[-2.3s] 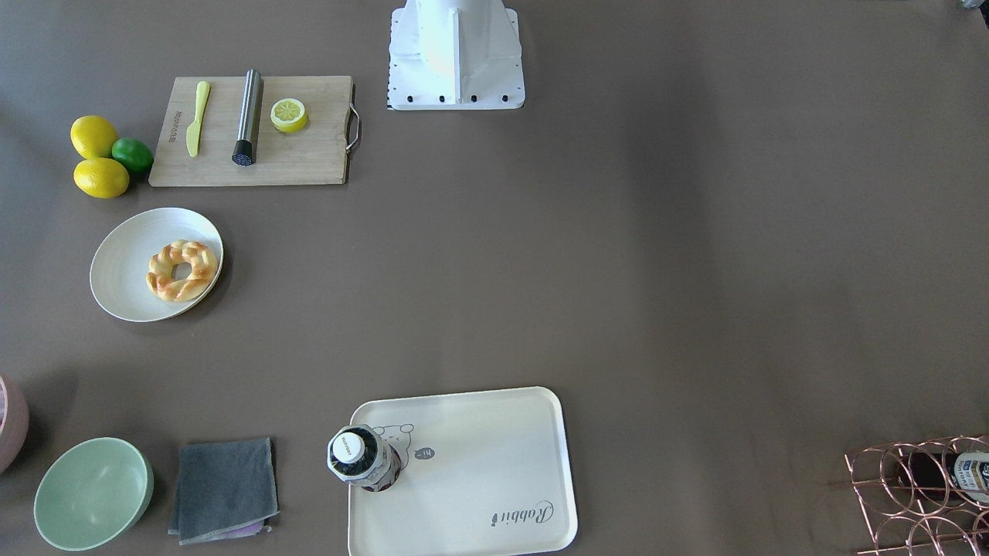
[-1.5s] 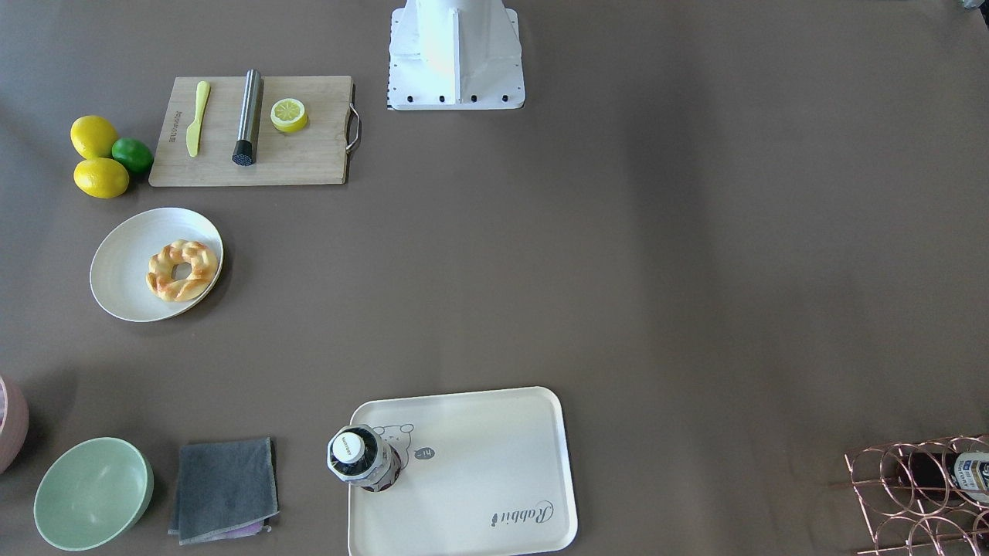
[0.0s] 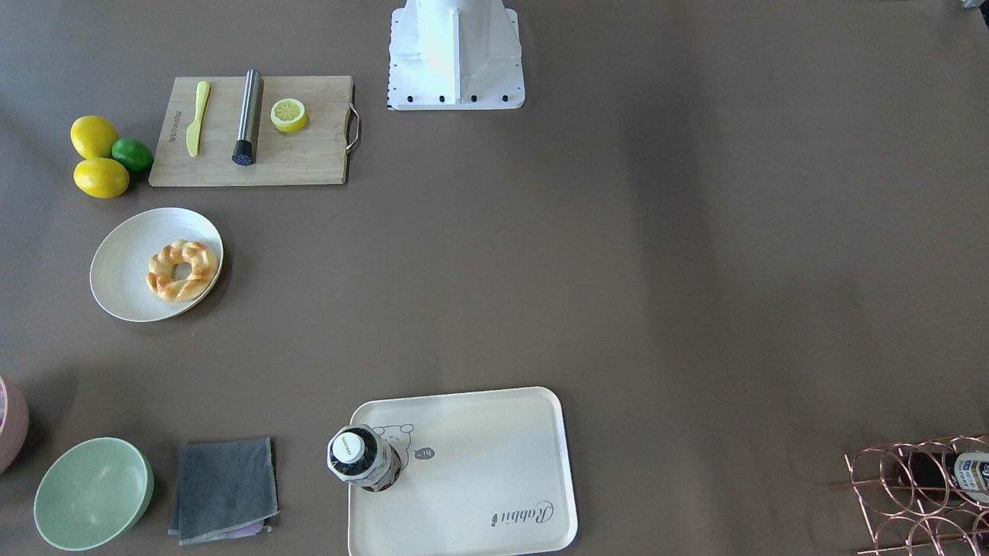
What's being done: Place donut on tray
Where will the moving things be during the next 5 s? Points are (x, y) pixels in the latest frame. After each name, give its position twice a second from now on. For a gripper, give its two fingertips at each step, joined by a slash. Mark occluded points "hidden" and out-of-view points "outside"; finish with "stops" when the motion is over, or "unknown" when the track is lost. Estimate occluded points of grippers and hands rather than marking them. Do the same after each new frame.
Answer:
robot's right gripper: outside outside outside outside outside outside (25, 244)/outside (73, 256)/(21, 261) (105, 263)/(61, 265) (115, 270)/(75, 271) (117, 273)/(86, 274)

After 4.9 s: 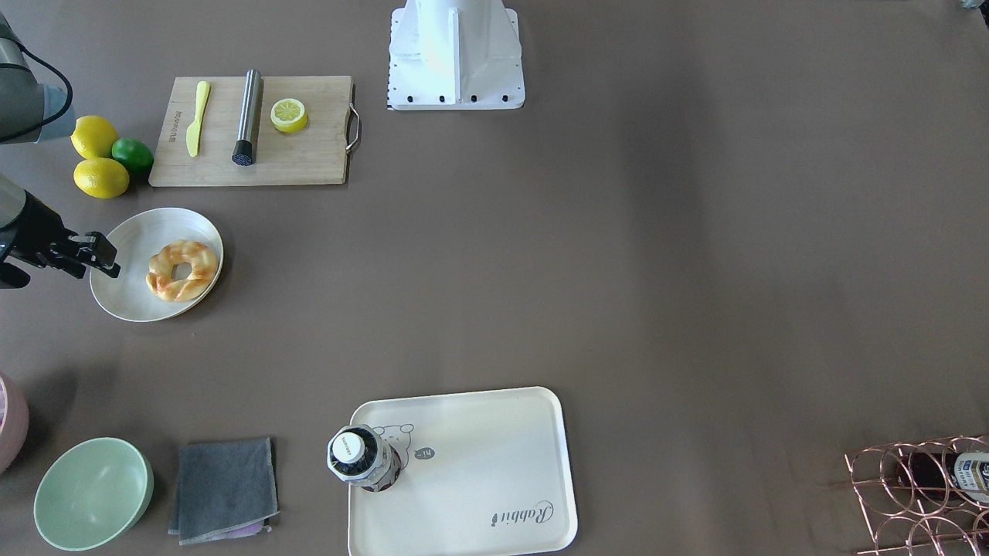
white round plate: (156, 264) (202, 260) (249, 256) (297, 251) (376, 238) (401, 225) (414, 211) (427, 197) (441, 185) (458, 179) (460, 176)
golden twisted donut: (181, 270) (226, 268) (271, 266) (318, 263) (395, 252) (420, 239) (433, 225) (445, 210) (459, 198) (476, 193) (478, 190)
robot's left gripper: outside outside outside (978, 136)/(930, 128) (802, 156)/(757, 154) (639, 166)/(589, 164) (566, 170)/(522, 171) (548, 168)/(508, 169) (542, 171)/(503, 173) stops
robot's right gripper: (118, 273)/(85, 274) (107, 273)/(105, 274) (150, 268)/(148, 268) (236, 248)/(234, 248) (313, 232)/(311, 232) (337, 219)/(336, 220) (349, 208)/(347, 208) (363, 195)/(360, 195) (377, 186)/(375, 187) (392, 178)/(390, 178) (394, 176)/(392, 176)

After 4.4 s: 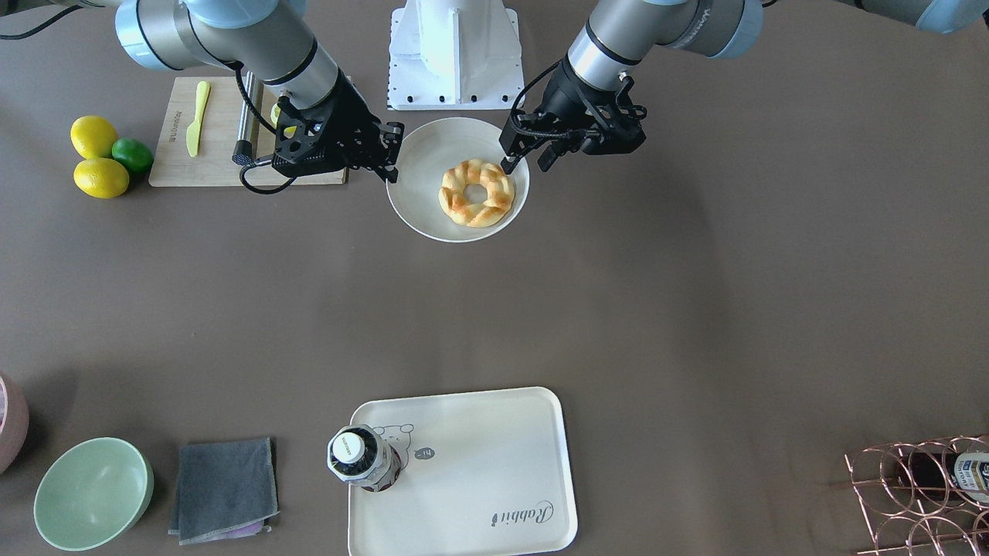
white round plate: (457, 179) (459, 176) (460, 174) (460, 172) (459, 172) (460, 176) (469, 209) (491, 295) (519, 429) (509, 451) (498, 470)
golden twisted donut: (476, 193) (478, 190) (479, 188) (478, 185) (477, 185) (477, 189) (487, 222) (511, 305) (537, 434) (527, 455) (516, 473)
robot's left gripper: (539, 172)/(503, 175) (539, 172)/(506, 174) (536, 171)/(507, 174) (534, 169)/(506, 171) (529, 167)/(507, 169) (517, 167)/(515, 167) (519, 171)/(517, 172) (543, 260)/(542, 261) (566, 380)/(564, 381) (552, 426)/(551, 428) (536, 427)/(533, 430)
robot's right gripper: (392, 178)/(390, 178) (393, 177)/(391, 177) (395, 171)/(392, 171) (394, 171)/(391, 171) (393, 169)/(390, 169) (392, 169)/(389, 169) (399, 164)/(367, 169) (370, 156)/(318, 163) (351, 165)/(299, 169) (334, 173)/(282, 175) (329, 175)/(278, 177)

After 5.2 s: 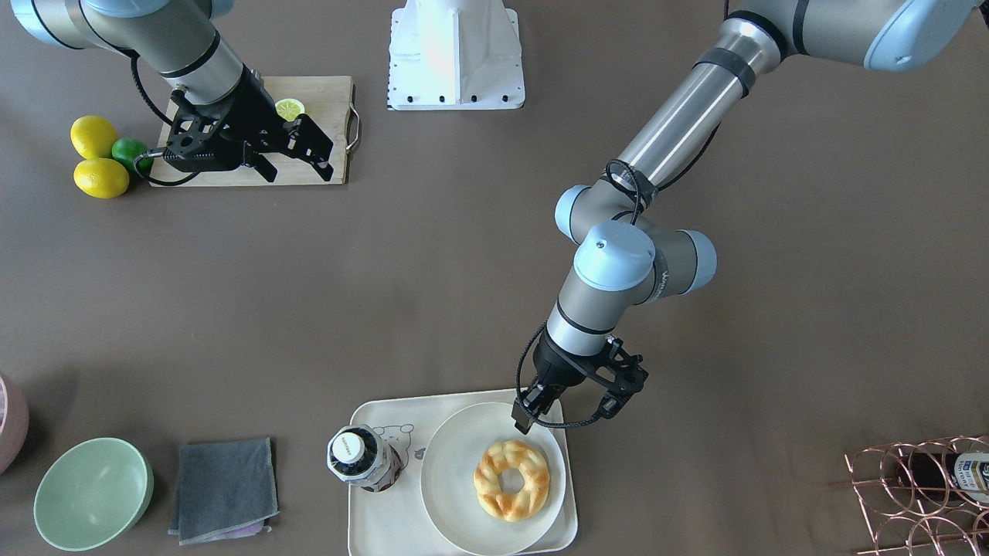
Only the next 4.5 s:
robot's left gripper: (539, 416)/(522, 431) (600, 373)/(561, 398) (724, 347)/(677, 358) (851, 303)/(798, 295) (966, 238)/(913, 218) outside/(962, 179) outside outside outside outside
robot's right gripper: (326, 176)/(275, 178) (294, 185)/(242, 187) (203, 199)/(146, 205) (63, 219)/(1, 228) outside outside outside outside outside outside

